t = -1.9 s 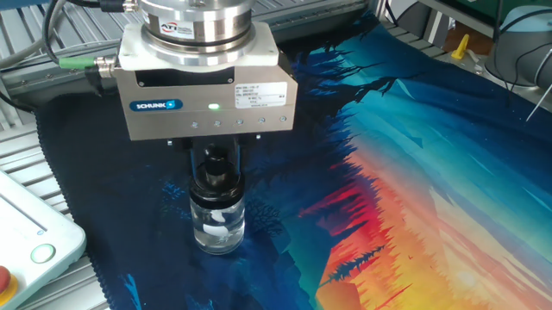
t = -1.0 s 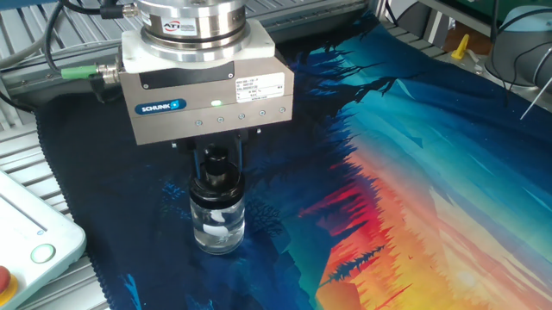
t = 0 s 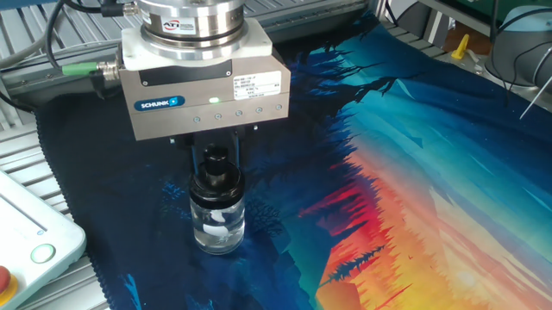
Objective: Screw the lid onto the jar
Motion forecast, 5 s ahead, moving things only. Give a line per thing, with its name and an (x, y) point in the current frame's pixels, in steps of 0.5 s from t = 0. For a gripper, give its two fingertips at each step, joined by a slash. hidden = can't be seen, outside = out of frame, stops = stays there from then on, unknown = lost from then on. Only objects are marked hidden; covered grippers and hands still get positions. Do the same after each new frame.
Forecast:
black lid with knob: (216, 181) (216, 181) (216, 181) (215, 181) (212, 181) (208, 182) (201, 184) (195, 184) stops
clear glass jar: (218, 220) (218, 220) (218, 220) (218, 221) (215, 222) (211, 222) (205, 223) (199, 224) stops
gripper: (197, 176)/(238, 172) (199, 176)/(236, 173) (203, 175)/(230, 171) (201, 174)/(229, 171) (197, 173)/(224, 171) (192, 173)/(220, 173) (186, 174)/(213, 177) (179, 174)/(206, 178) (175, 173)/(201, 179) (174, 170)/(197, 178) (174, 168)/(195, 178)

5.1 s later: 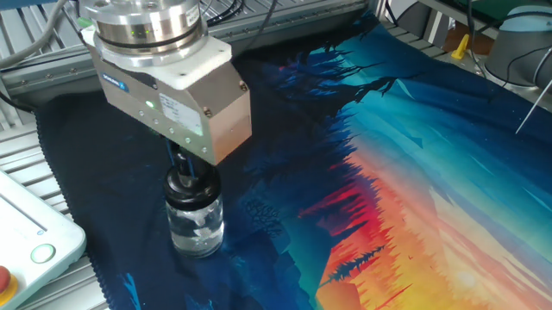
black lid with knob: (191, 183) (187, 183) (179, 183) (178, 182) (183, 180) (191, 180) (194, 181) stops
gripper: (174, 168)/(194, 178) (171, 168)/(188, 180) (166, 167)/(180, 180) (166, 166)/(178, 179) (171, 164)/(183, 177) (178, 163)/(191, 176) (182, 164)/(194, 177) (184, 164)/(195, 177) stops

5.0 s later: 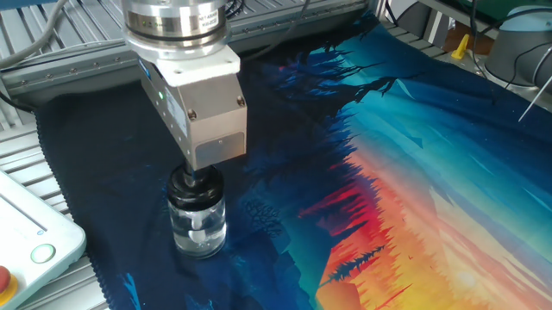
black lid with knob: (195, 183) (198, 184) (204, 181) (204, 182) (204, 182) (205, 183) (206, 187) stops
clear glass jar: (198, 222) (200, 223) (207, 224) (207, 225) (207, 225) (207, 225) (209, 227) stops
gripper: (186, 165)/(197, 178) (189, 167)/(200, 180) (192, 161)/(209, 175) (181, 153)/(214, 176) (180, 152)/(210, 174) (188, 160)/(210, 175) (190, 166)/(210, 178) (189, 167)/(211, 181) (187, 161)/(218, 179) (182, 162)/(217, 178) (172, 170)/(212, 182)

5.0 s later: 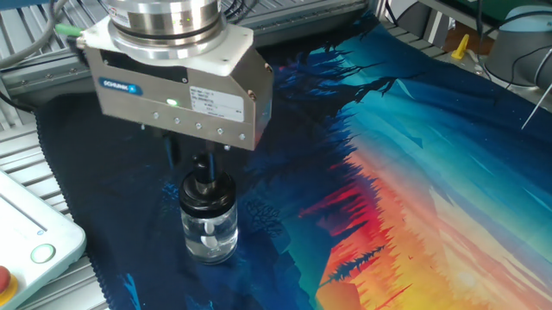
gripper: (172, 170)/(212, 182) (174, 180)/(219, 187) (175, 181)/(219, 184) (178, 179)/(219, 179) (185, 177)/(228, 174) (186, 179)/(229, 175) (185, 181)/(229, 176) (183, 181)/(227, 176) (183, 181)/(224, 177) (190, 180)/(218, 177) (190, 180)/(218, 177)

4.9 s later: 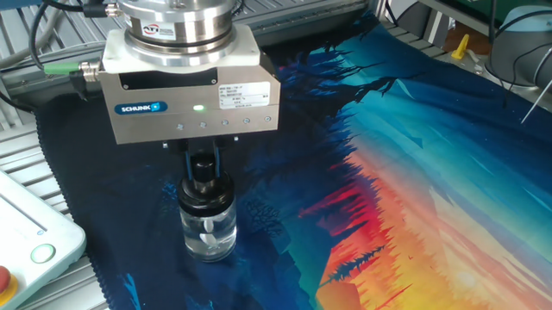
black lid with knob: (205, 189) (204, 187) (204, 186) (203, 184) (202, 184) (200, 184) (197, 188) (191, 188) (188, 192) (188, 198) (188, 200)
clear glass jar: (209, 227) (208, 226) (208, 226) (206, 224) (206, 224) (206, 225) (203, 228) (197, 229) (193, 232) (192, 238) (192, 239)
gripper: (190, 180)/(218, 177) (189, 178)/(216, 178) (187, 176)/(215, 178) (185, 172)/(212, 177) (183, 172)/(210, 179) (181, 170)/(206, 179) (177, 172)/(200, 183) (174, 172)/(192, 184) (176, 175)/(187, 189) (180, 180)/(185, 195) (181, 181)/(185, 195)

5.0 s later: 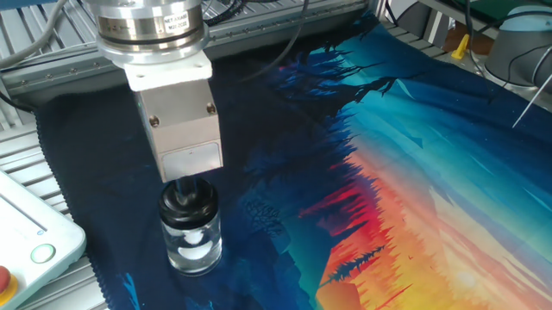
black lid with knob: (188, 200) (191, 194) (191, 194) (191, 192) (193, 186) (196, 180) (203, 171) (211, 161) (218, 153) stops
clear glass jar: (192, 239) (196, 235) (195, 233) (196, 231) (197, 226) (200, 221) (207, 212) (214, 204) (221, 196) stops
gripper: (181, 181)/(185, 195) (182, 177)/(187, 191) (183, 177)/(188, 192) (184, 175)/(190, 190) (185, 170)/(191, 184) (187, 163)/(194, 177) (194, 154)/(202, 168) (201, 145)/(210, 159) (207, 137)/(216, 151) stops

